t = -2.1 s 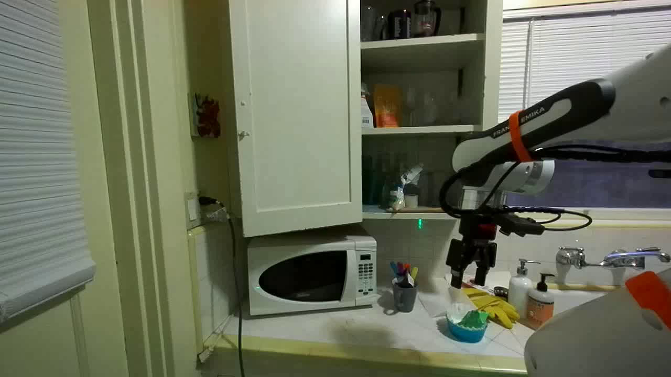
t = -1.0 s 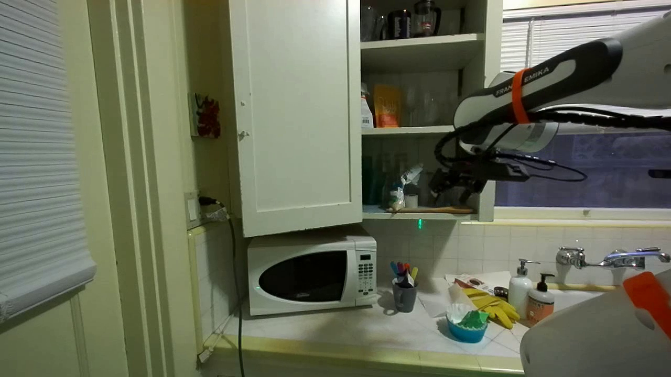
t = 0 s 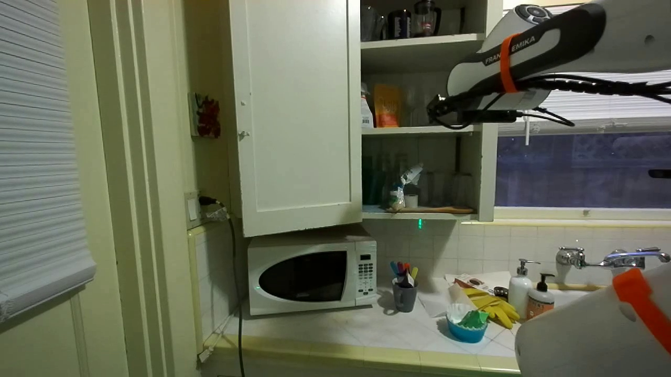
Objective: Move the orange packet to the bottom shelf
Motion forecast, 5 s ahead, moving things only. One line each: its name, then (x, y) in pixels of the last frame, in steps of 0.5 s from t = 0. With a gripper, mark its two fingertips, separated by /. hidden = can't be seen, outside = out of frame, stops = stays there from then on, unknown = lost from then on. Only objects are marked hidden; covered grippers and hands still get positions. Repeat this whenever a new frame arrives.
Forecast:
gripper: (458, 123)/(430, 123) (444, 85)/(418, 89) (439, 86)/(413, 90) (426, 97)/(402, 101) (426, 99)/(402, 103) (424, 100)/(400, 106) (413, 98)/(390, 104) (412, 99)/(390, 105) (406, 100)/(384, 106) (395, 104)/(374, 109) (392, 106)/(371, 110)

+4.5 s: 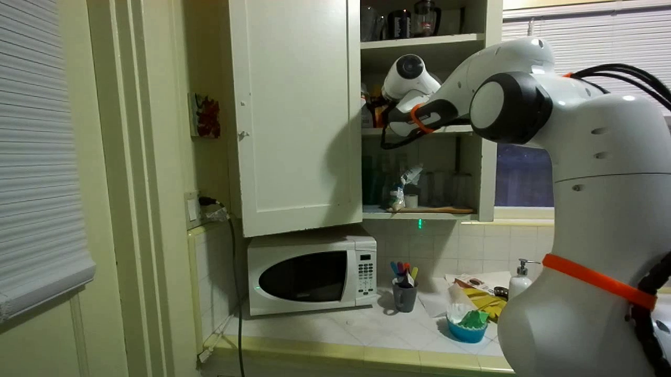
gripper: (395, 104)/(374, 108) (392, 106)/(371, 110) (393, 104)/(372, 110) (393, 102)/(373, 110) (388, 105)/(377, 109) (383, 100)/(383, 100) (392, 99)/(391, 100) (394, 91)/(393, 92) (394, 92)/(393, 92) (391, 98)/(390, 98) (393, 93)/(392, 93)

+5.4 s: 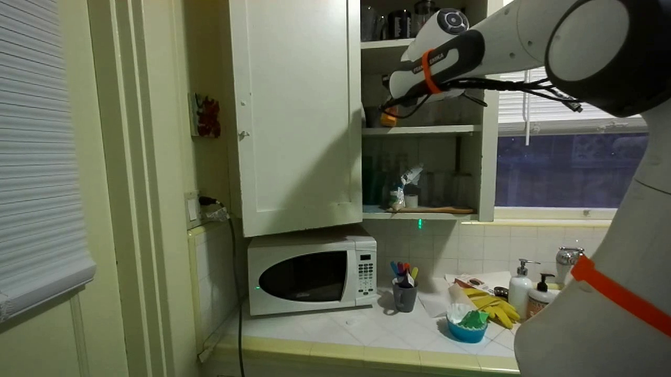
orange packet: (389, 107) (406, 112) (411, 133) (412, 160) (411, 176) (403, 184) (399, 183) (395, 176) (387, 181) (389, 178) (383, 180)
gripper: (392, 92)/(391, 92) (410, 89)/(409, 89) (412, 113)/(411, 113) (412, 140)/(411, 140) (411, 155)/(410, 155) (403, 164)/(402, 164) (395, 169)/(395, 169) (392, 159)/(391, 160) (383, 166)/(382, 167) (387, 162)/(386, 163) (379, 166)/(378, 166)

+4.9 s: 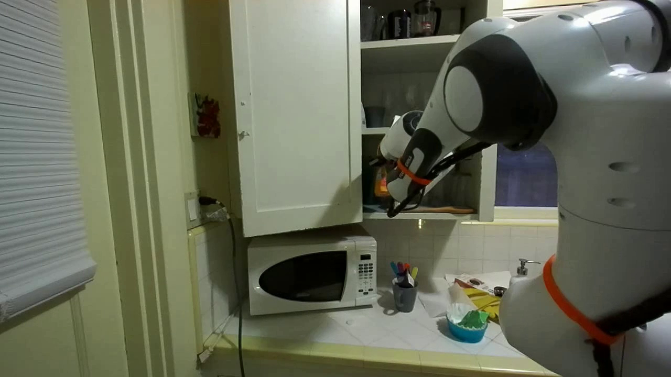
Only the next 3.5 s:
gripper: (379, 165)/(378, 166) (377, 169)/(376, 169) (373, 172)/(372, 173) (375, 174)/(372, 176) (383, 171)/(369, 178) (387, 174)/(368, 184) (382, 182)/(364, 194) (423, 163)/(402, 178)

